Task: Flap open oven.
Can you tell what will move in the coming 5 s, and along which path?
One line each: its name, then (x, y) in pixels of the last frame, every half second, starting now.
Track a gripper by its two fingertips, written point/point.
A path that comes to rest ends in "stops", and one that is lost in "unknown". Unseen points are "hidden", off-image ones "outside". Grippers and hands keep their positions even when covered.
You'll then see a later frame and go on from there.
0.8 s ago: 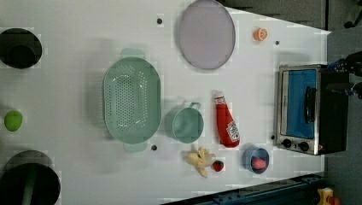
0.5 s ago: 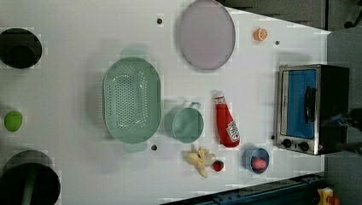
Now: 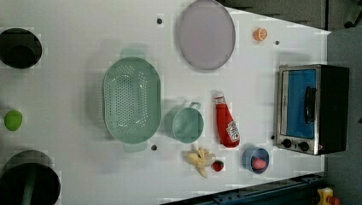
blue oven door with black handle: (300, 104) (300, 104) (300, 104) (300, 104) (300, 104) (300, 104) (300, 104) (300, 104) (295, 104) (285, 103) (275, 103)
robot gripper: outside (334, 129)/(336, 133) (331, 119)/(333, 123) (327, 112)/(328, 116) (320, 110)/(321, 113) (313, 108)/(314, 111) (310, 106)/(311, 109) (309, 104)/(309, 108) (296, 104)/(296, 107) (272, 103)/(272, 107) (254, 105)/(255, 109)

